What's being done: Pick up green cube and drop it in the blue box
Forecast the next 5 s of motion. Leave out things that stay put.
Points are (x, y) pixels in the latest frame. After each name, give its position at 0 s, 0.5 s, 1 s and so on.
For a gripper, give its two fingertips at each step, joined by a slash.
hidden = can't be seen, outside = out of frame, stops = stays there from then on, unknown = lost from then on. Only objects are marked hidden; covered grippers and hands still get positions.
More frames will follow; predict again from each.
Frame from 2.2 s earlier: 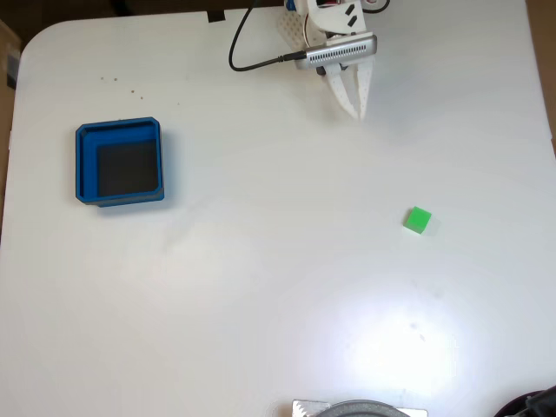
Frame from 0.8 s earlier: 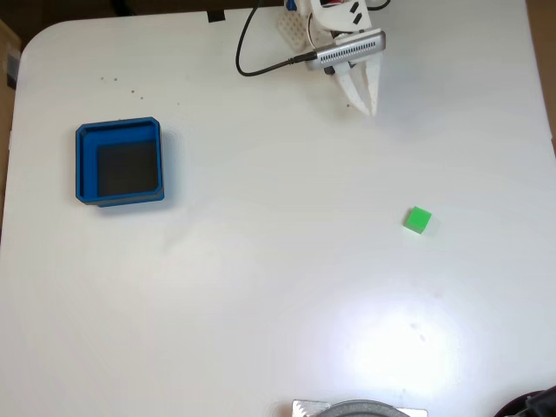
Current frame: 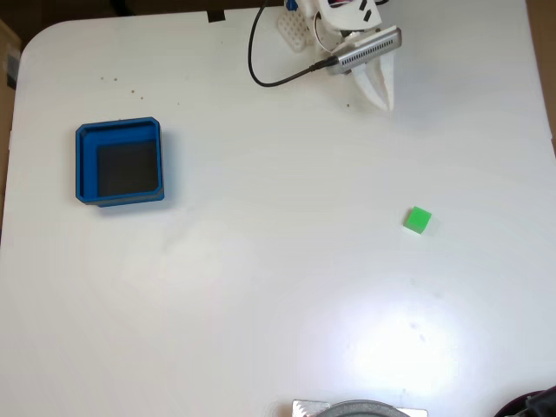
gripper: (388, 111)/(388, 111) (399, 109)/(399, 109) (420, 133)/(420, 133) (431, 167)/(431, 167) (426, 168)/(426, 168) (429, 181)/(429, 181) (431, 193)/(431, 193) (442, 179)/(442, 179) (440, 178)/(440, 178) (441, 179)/(437, 186) (442, 201)/(438, 208)

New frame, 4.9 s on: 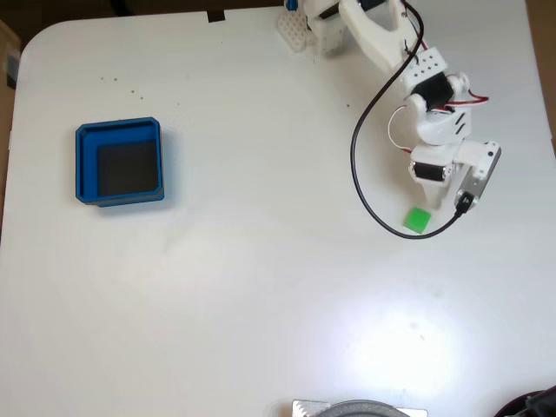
gripper: (445, 198)/(441, 205) (435, 206)/(429, 216) (429, 199)/(421, 213) (428, 198)/(420, 213) (428, 199)/(419, 214) (429, 205)/(421, 220) (426, 212)/(418, 227) (426, 212)/(417, 227) (425, 212)/(417, 227) (425, 212)/(416, 227) (425, 212)/(420, 221)

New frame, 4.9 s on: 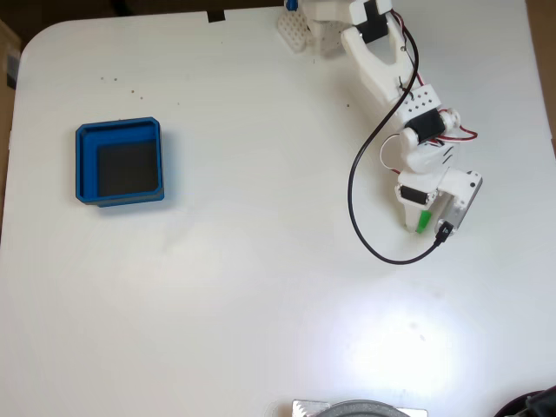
green cube: (417, 220) (417, 212) (418, 204) (418, 185) (393, 185) (288, 193) (213, 174) (163, 144) (138, 138) (117, 138) (97, 137)
gripper: (425, 212)/(419, 223) (425, 212)/(421, 219) (422, 205)/(418, 213) (426, 169)/(421, 177) (410, 178)/(401, 183) (304, 195)/(293, 196) (221, 176)/(210, 173) (173, 148)/(164, 143) (152, 130)/(144, 123) (130, 130)/(122, 123) (103, 148)/(96, 140)

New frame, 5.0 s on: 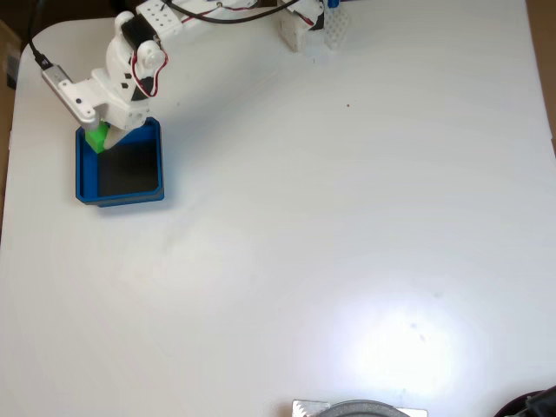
green cube: (97, 137) (104, 150) (101, 156) (100, 159) (100, 159) (101, 162) (107, 176) (111, 185) stops
gripper: (103, 148)/(96, 140) (112, 158)/(104, 150) (105, 169)/(97, 162) (105, 169)/(97, 162) (105, 169)/(97, 162) (105, 170)/(97, 162) (105, 170)/(90, 157) (103, 168)/(88, 155) (106, 141)/(90, 127) (127, 108)/(119, 100) (164, 82)/(162, 80)

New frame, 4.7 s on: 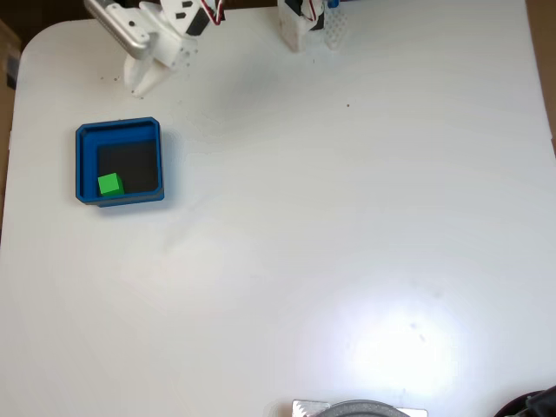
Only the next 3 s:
gripper: (137, 95)/(134, 92) (187, 81)/(185, 80) (219, 81)/(218, 79) (230, 89)/(228, 87) (294, 115)/(292, 114) (352, 112)/(350, 112) (354, 111)/(352, 112)

